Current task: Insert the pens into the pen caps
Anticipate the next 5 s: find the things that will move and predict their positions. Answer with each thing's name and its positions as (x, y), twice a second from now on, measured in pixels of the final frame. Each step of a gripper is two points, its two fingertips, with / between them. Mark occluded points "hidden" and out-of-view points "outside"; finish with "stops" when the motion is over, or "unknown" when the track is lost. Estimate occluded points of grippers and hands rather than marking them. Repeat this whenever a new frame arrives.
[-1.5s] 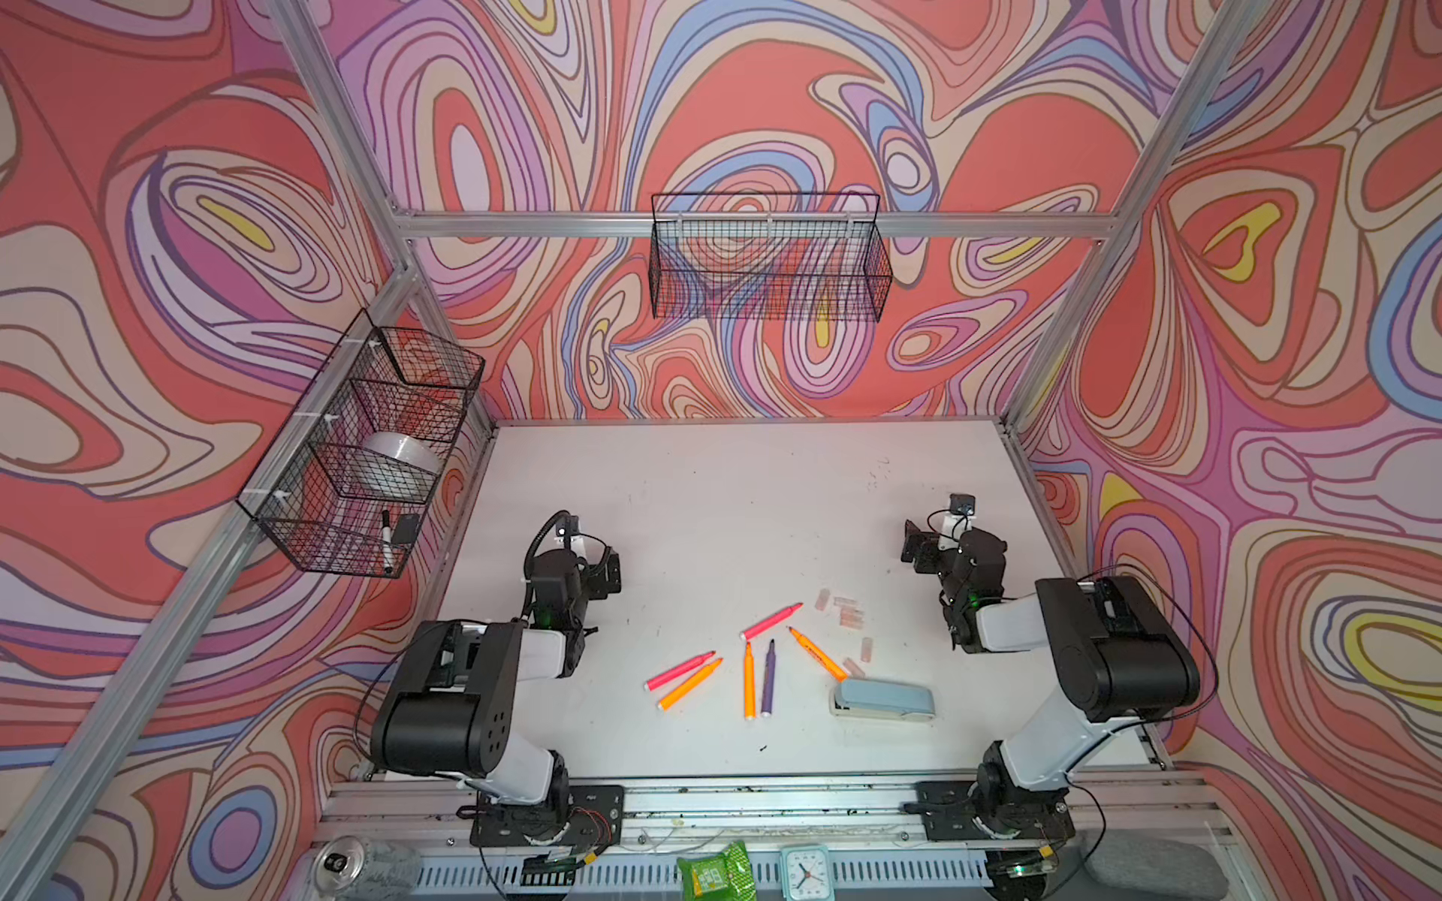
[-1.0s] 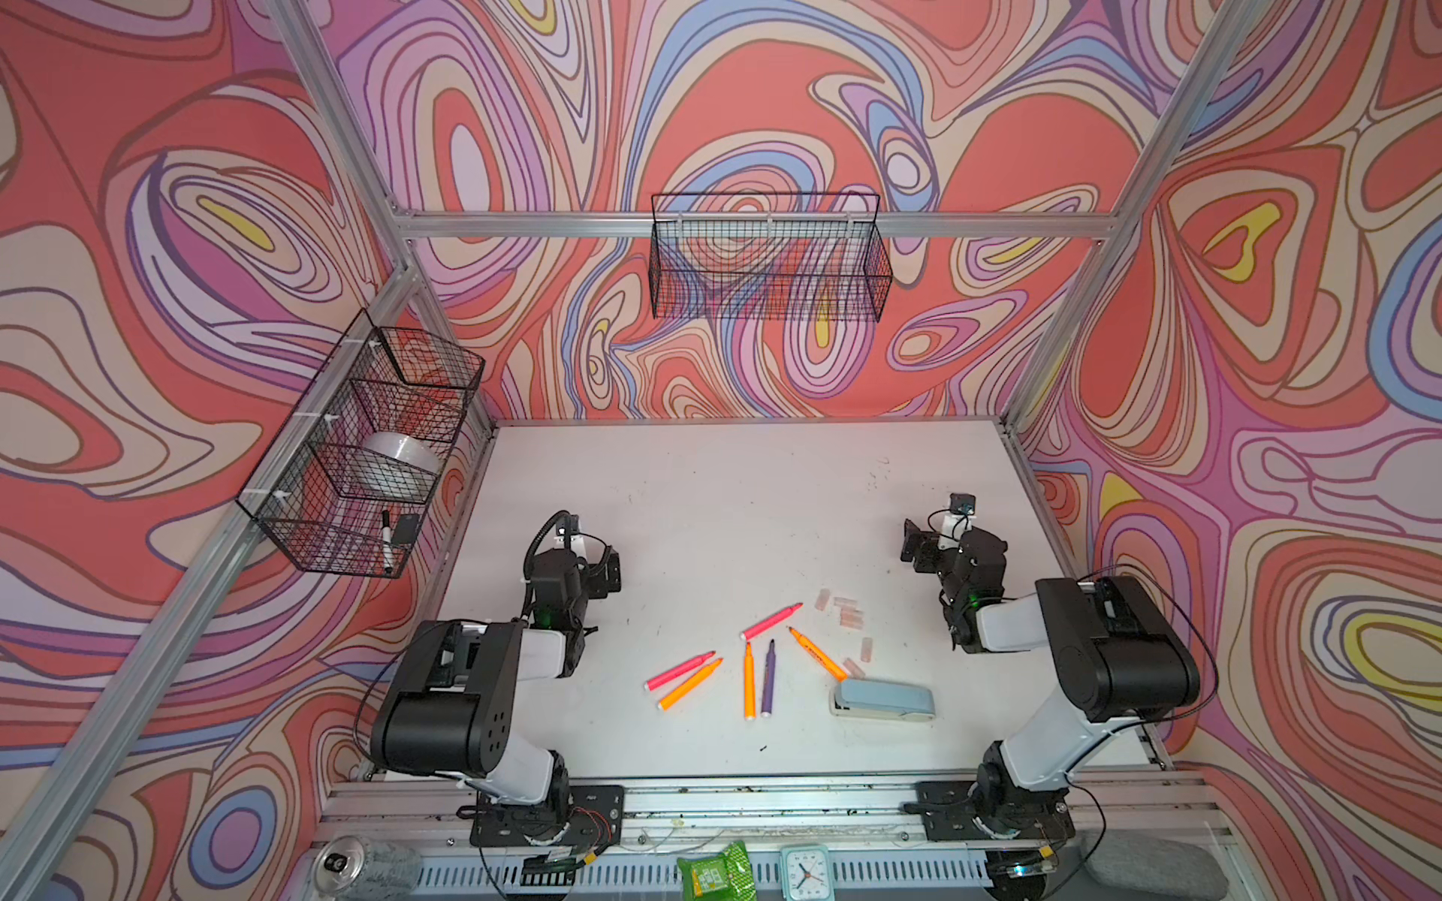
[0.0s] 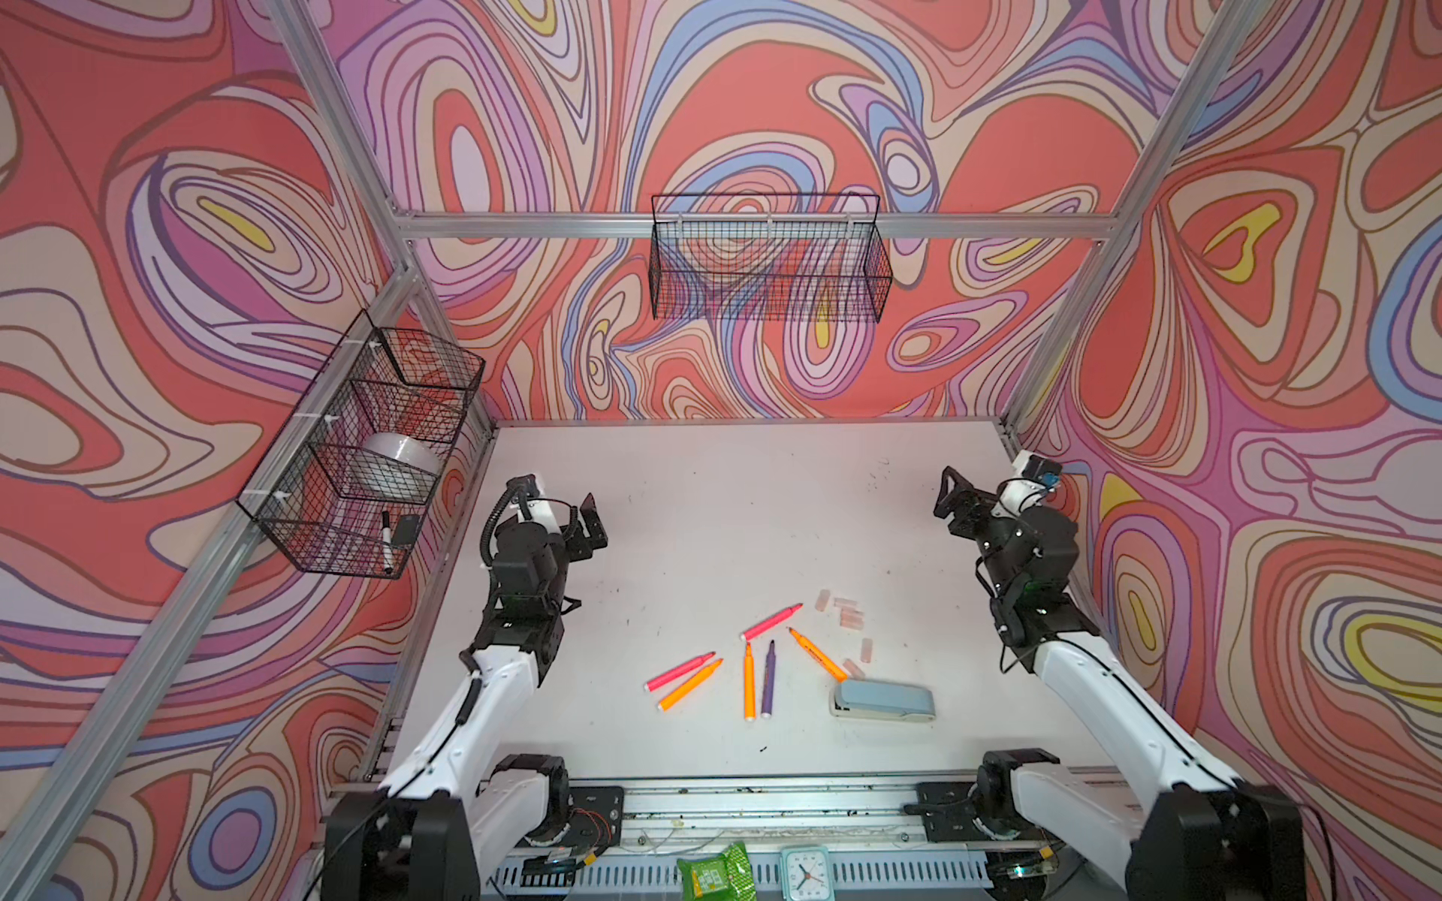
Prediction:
pink highlighter pen: (773, 619) hidden hidden hidden hidden hidden (759, 606) (751, 601) (778, 622) (798, 637) (798, 637)
robot's left gripper: (533, 507)/(590, 497) (558, 518)/(601, 495) (696, 553)/(743, 559) (741, 613)/(772, 637) (750, 614)/(774, 634) (762, 620)/(765, 623) (751, 577)/(751, 577) (629, 530)/(675, 532) (664, 511)/(708, 517) (724, 545)/(760, 575) (756, 598)/(784, 644)
robot's right gripper: (945, 470)/(996, 484) (918, 478)/(944, 510) (894, 497)/(922, 519) (891, 525)/(921, 544) (883, 528)/(913, 545) (881, 528)/(912, 545) (863, 527)/(894, 546) (850, 513)/(880, 531) (849, 522)/(880, 539) (852, 528)/(886, 546) (854, 528)/(889, 547)

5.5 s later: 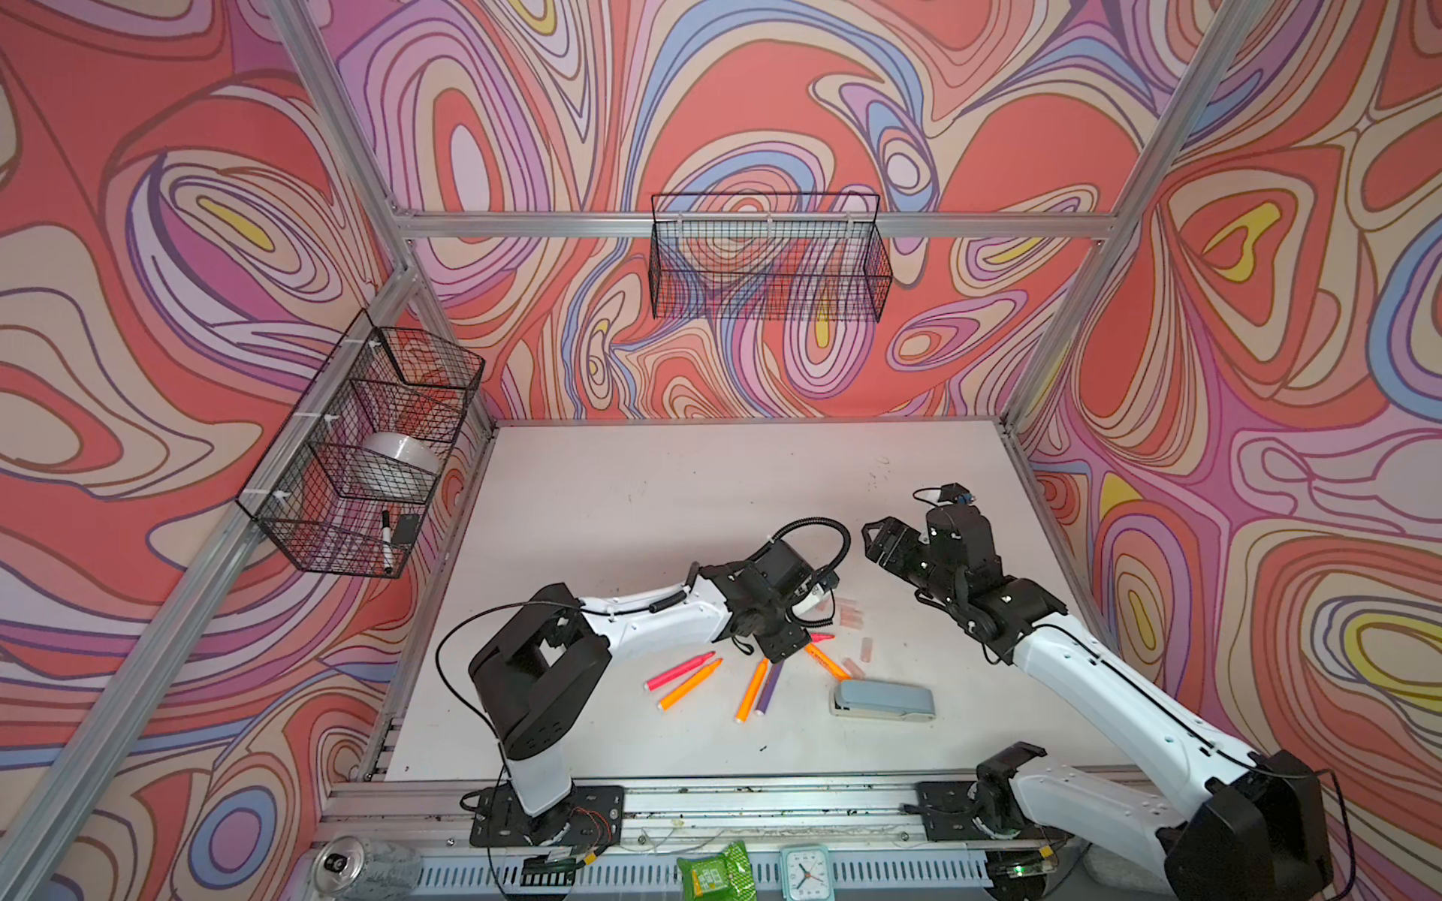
pink highlighter pen: (798, 637) (798, 637) (793, 637) hidden hidden (764, 563) (789, 574) (796, 576) (797, 575) (792, 570) (764, 549)
robot's left gripper: (779, 609)/(800, 643) (783, 623)/(798, 648) (788, 631)/(795, 644) (787, 625)/(789, 629) (751, 533)/(756, 536) (751, 558)/(756, 560) (794, 571)/(797, 574) (806, 575)/(809, 578) (803, 573)/(809, 578) (800, 571)/(809, 578) (773, 563)/(779, 566)
robot's right gripper: (864, 528)/(900, 548) (867, 528)/(903, 549) (867, 529)/(903, 549) (868, 529)/(905, 549) (878, 523)/(913, 543) (812, 533)/(838, 541) (794, 545)/(808, 549) (793, 552)/(798, 553) (793, 554)/(797, 555) (786, 551)/(790, 551) (777, 556)/(795, 560)

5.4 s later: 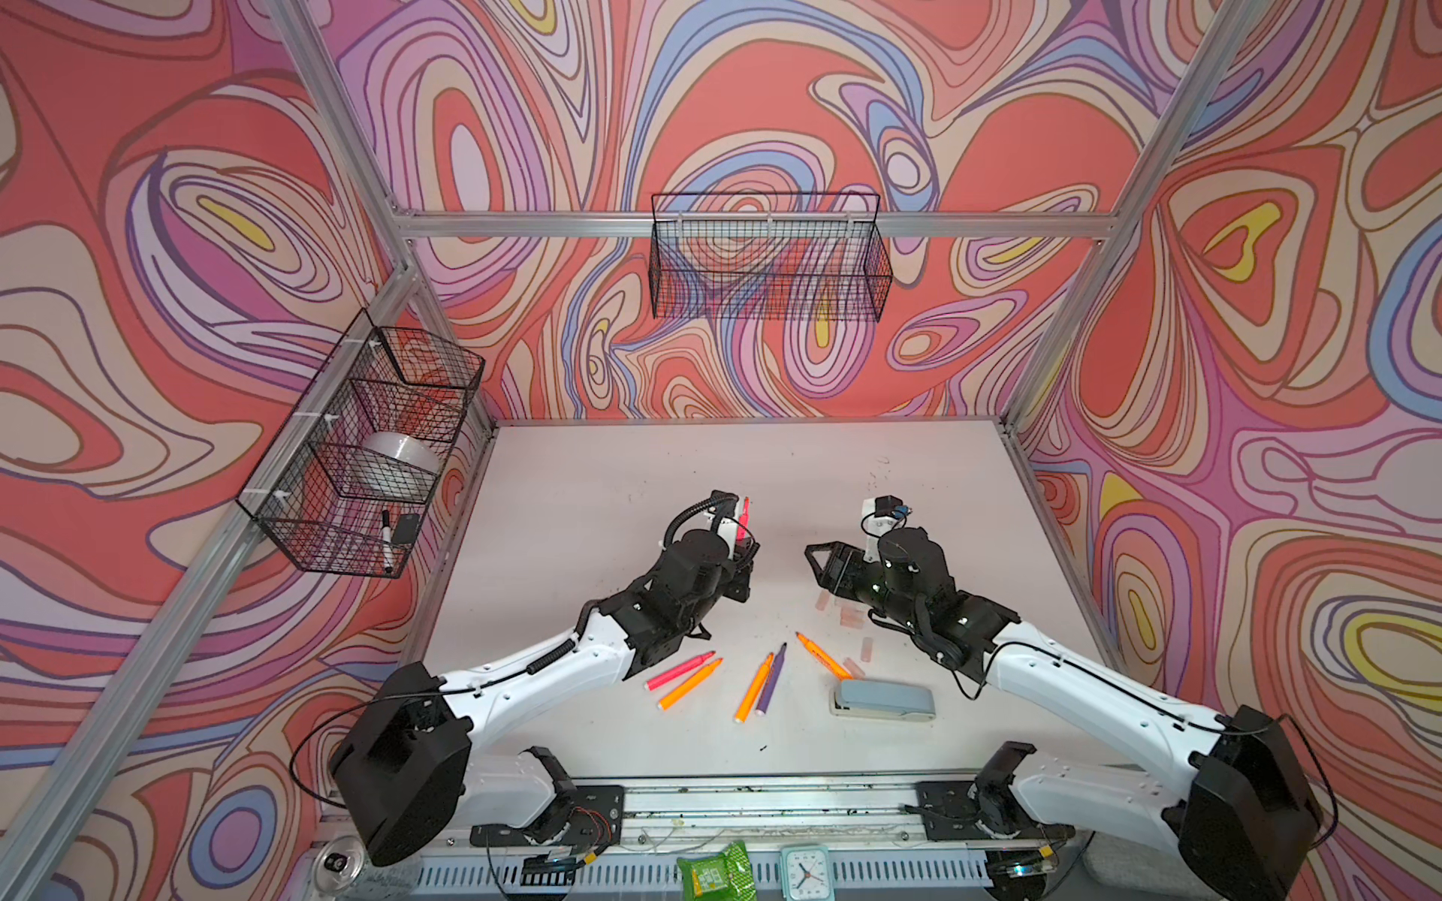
robot's right gripper: (807, 550)/(831, 557) (817, 576)/(837, 583) (815, 584)/(833, 589) (810, 589)/(824, 593) (810, 592)/(823, 595) (816, 592)/(828, 595) stops

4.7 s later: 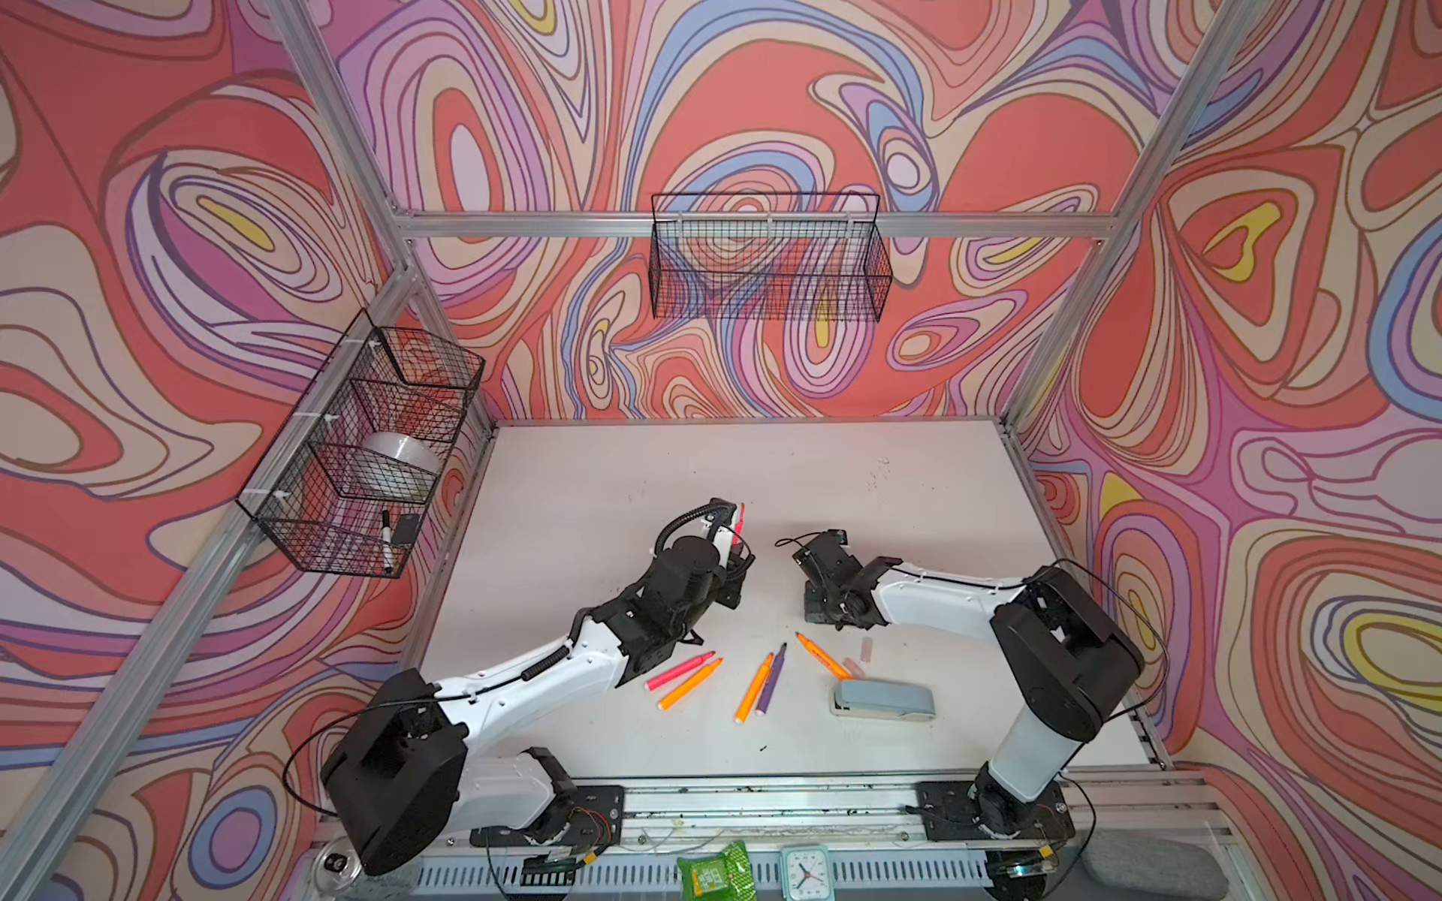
pink highlighter pen: (737, 536) (739, 537) (748, 544) (788, 569) (807, 579) (804, 577) (795, 577) (785, 578) (774, 579) (767, 577) (764, 573)
translucent pink pen cap: hidden hidden hidden (825, 522) (826, 529) (819, 531) (808, 534) (796, 537) (783, 540) stops
robot's left gripper: (735, 542)/(741, 545) (736, 544)/(742, 546) (740, 551)/(746, 554) (800, 580)/(804, 584) (814, 593)/(819, 597) (811, 588)/(816, 592) (802, 585)/(807, 588) (792, 585)/(796, 588) (786, 583)/(790, 586) (772, 579)/(776, 583) (774, 572)/(779, 576)
robot's right gripper: (821, 605)/(831, 606) (820, 600)/(825, 600) (819, 573)/(824, 573) (834, 529)/(838, 529) (827, 523)/(830, 524) (820, 525)/(824, 526) (806, 529)/(809, 530) (792, 532)/(794, 533) (782, 535)/(785, 536) (771, 542)/(779, 541) (787, 542)/(808, 539)

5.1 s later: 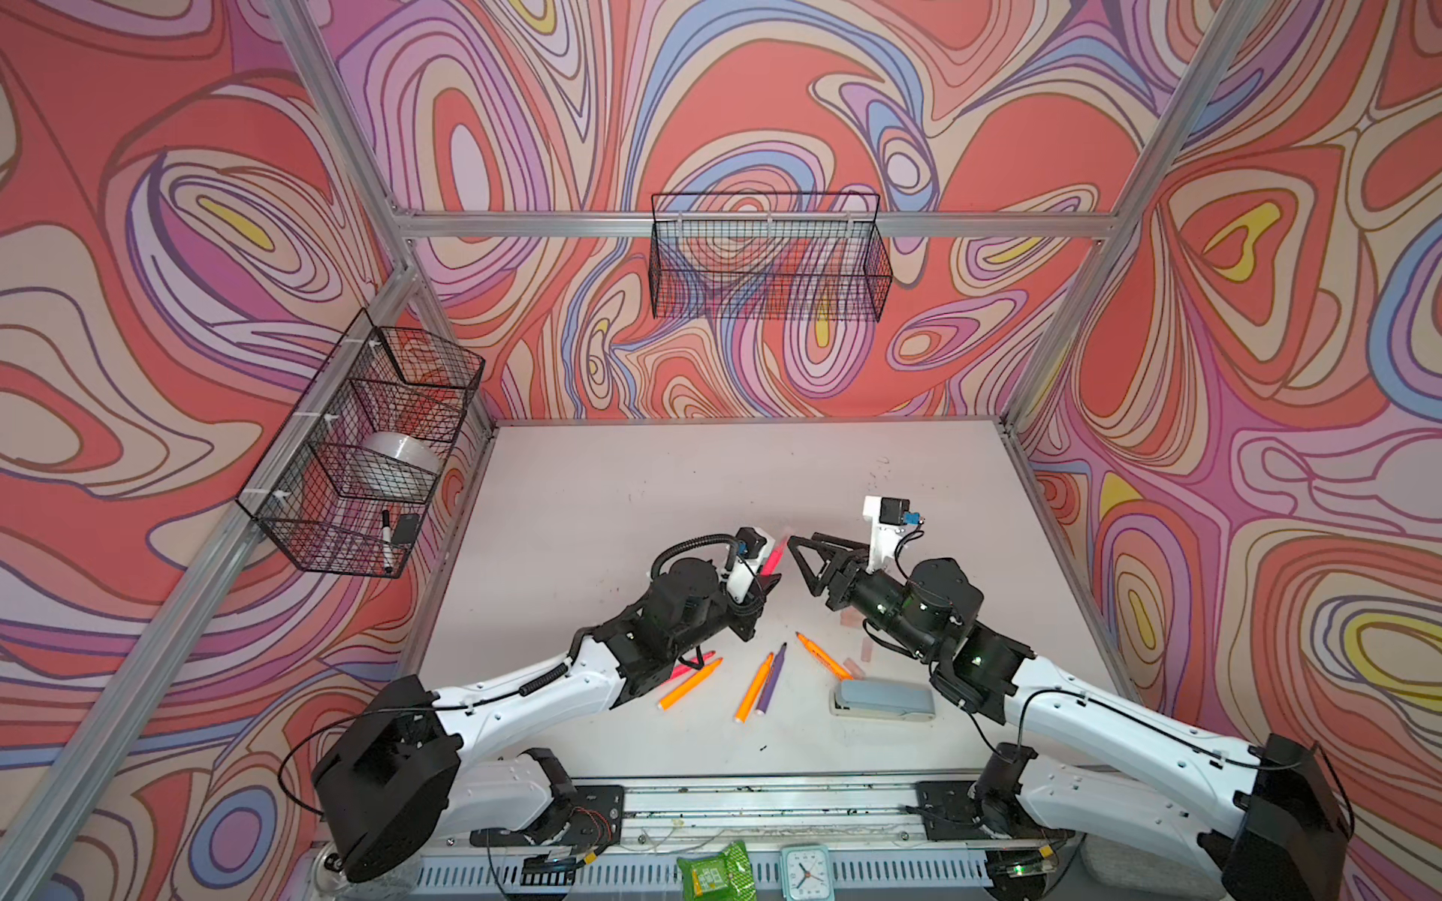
pink highlighter pen: (764, 572) (780, 585) (784, 595) (777, 594) (761, 592) (740, 602) (735, 614) (737, 620) (734, 632) (718, 587) (674, 535)
translucent pink pen cap: (786, 543) (799, 542) (801, 542) (791, 541) (771, 541) (749, 546) (746, 552) (748, 566) (746, 584) (726, 555) (673, 513)
robot's left gripper: (774, 572)/(779, 577) (786, 578)/(791, 583) (793, 587)/(798, 593) (789, 585)/(794, 591) (767, 593)/(772, 597) (745, 593)/(750, 598) (736, 593)/(742, 598) (753, 618)/(758, 623) (741, 626)/(746, 631) (740, 617)/(745, 622) (687, 531)/(694, 532)
robot's right gripper: (790, 540)/(810, 538) (800, 536)/(814, 536) (803, 538)/(812, 538) (796, 536)/(799, 536) (766, 540)/(769, 540) (746, 543)/(749, 544) (739, 548)/(743, 549) (748, 566)/(750, 565) (738, 580)/(742, 581) (744, 594)/(755, 596) (779, 554)/(820, 557)

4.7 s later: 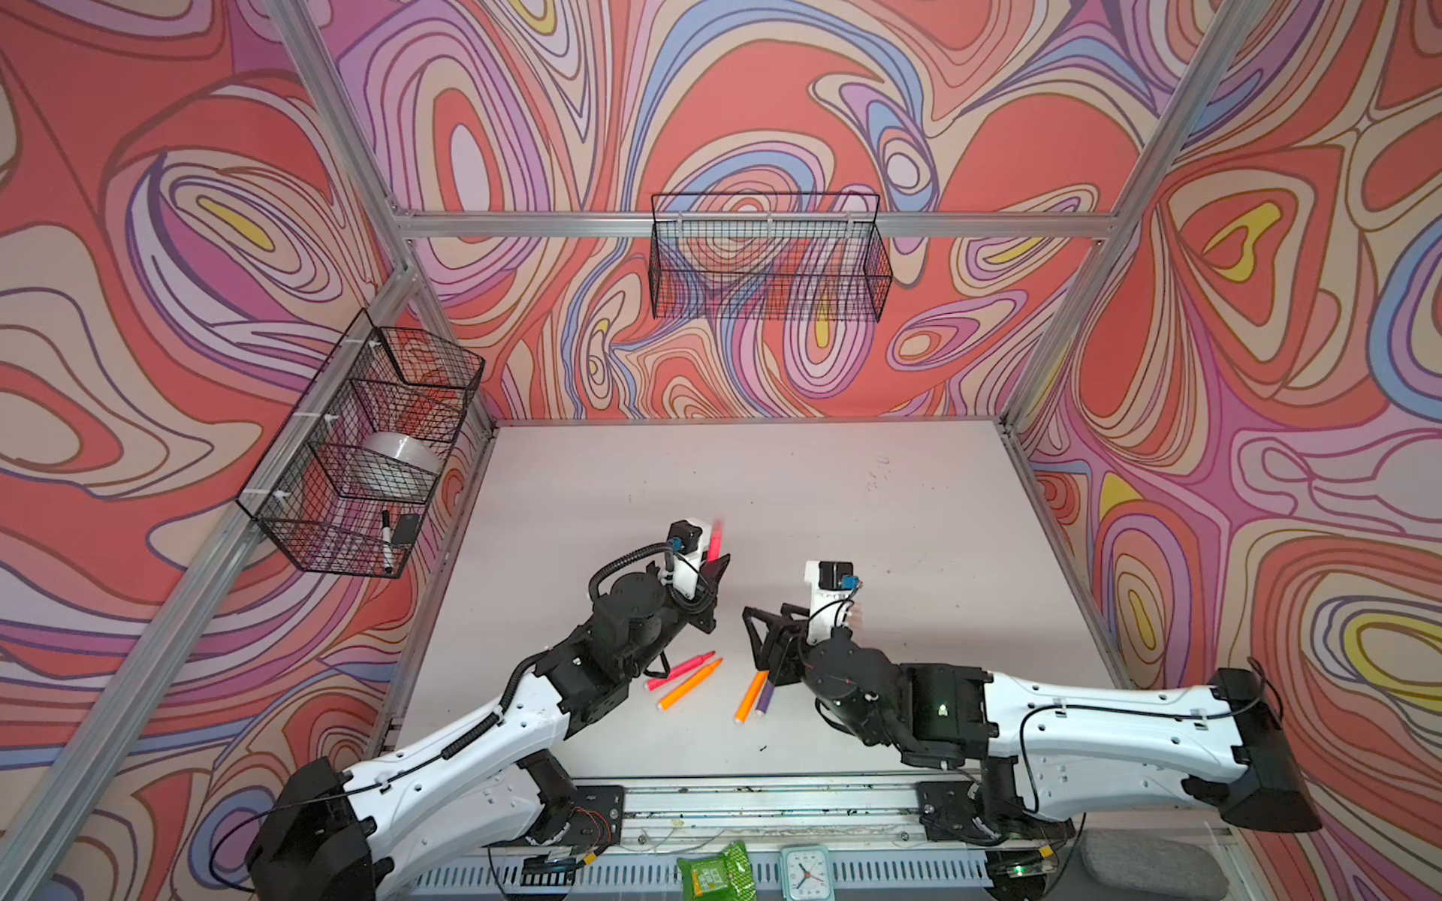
pink highlighter pen: (712, 554) (649, 523) hidden (626, 559) stops
translucent pink pen cap: (717, 529) (644, 502) hidden hidden hidden hidden (615, 536) stops
robot's left gripper: (721, 553)/(727, 556) (647, 526)/(653, 525) (641, 546)/(647, 545) (629, 561)/(634, 561) (617, 566)/(623, 565) (613, 566)/(633, 562) (678, 544)/(704, 545) (748, 635)/(774, 645) (761, 653)/(793, 651) (667, 550)/(706, 544) (651, 548)/(690, 547)
robot's right gripper: (747, 609)/(780, 607) (777, 549)/(818, 551) (770, 573)/(809, 571) (766, 576)/(804, 573) (765, 579)/(802, 577) (765, 579)/(802, 576) (800, 551)/(838, 554) (819, 550)/(849, 556) (848, 542)/(878, 551) (806, 626)/(839, 620) (804, 659)/(832, 651)

